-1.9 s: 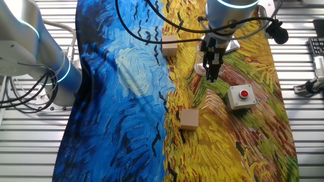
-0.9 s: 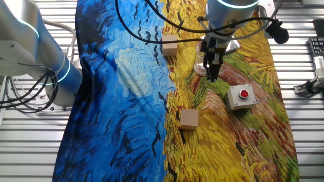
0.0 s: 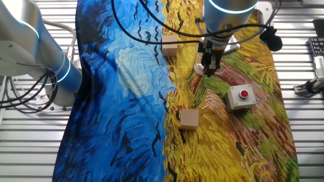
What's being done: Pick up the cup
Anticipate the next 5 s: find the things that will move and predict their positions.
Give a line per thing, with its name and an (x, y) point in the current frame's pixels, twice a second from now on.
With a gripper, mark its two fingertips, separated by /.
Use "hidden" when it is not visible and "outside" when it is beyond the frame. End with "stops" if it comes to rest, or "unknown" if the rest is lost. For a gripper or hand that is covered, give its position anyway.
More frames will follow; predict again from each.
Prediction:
gripper: (206, 58)/(206, 74) (206, 65)/(206, 68) (207, 65)/(207, 65) (206, 65)/(206, 65) (206, 64)/(206, 64) (206, 63)/(206, 63) (206, 63)/(206, 63) (206, 63)/(206, 63) (206, 63)/(206, 63) (207, 56)/(207, 56) (211, 50)/(211, 50)

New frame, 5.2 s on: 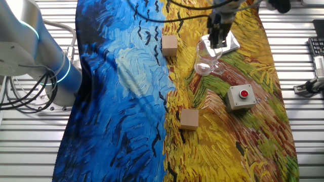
gripper: (212, 48)/(212, 48) (213, 42)/(213, 42) (213, 41)/(213, 41) (212, 41)/(212, 42) (210, 39)/(212, 45) (209, 34)/(212, 51) (207, 31)/(211, 54) (206, 33)/(211, 56) (205, 35)/(210, 58) stops

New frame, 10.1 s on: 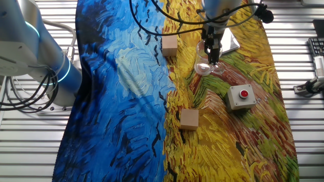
clear plastic cup: (208, 58) (208, 58) (208, 57) (208, 57) (207, 57) (207, 57) (207, 57) (206, 56) (206, 55) (205, 53) (204, 51)
gripper: (205, 41)/(210, 63) (205, 41)/(210, 63) (206, 42)/(210, 63) (206, 42)/(209, 63) (206, 42)/(209, 63) (205, 42)/(209, 63) (205, 41)/(209, 62) (204, 40)/(208, 61) (204, 38)/(208, 60) (203, 36)/(207, 58) (202, 34)/(207, 56)

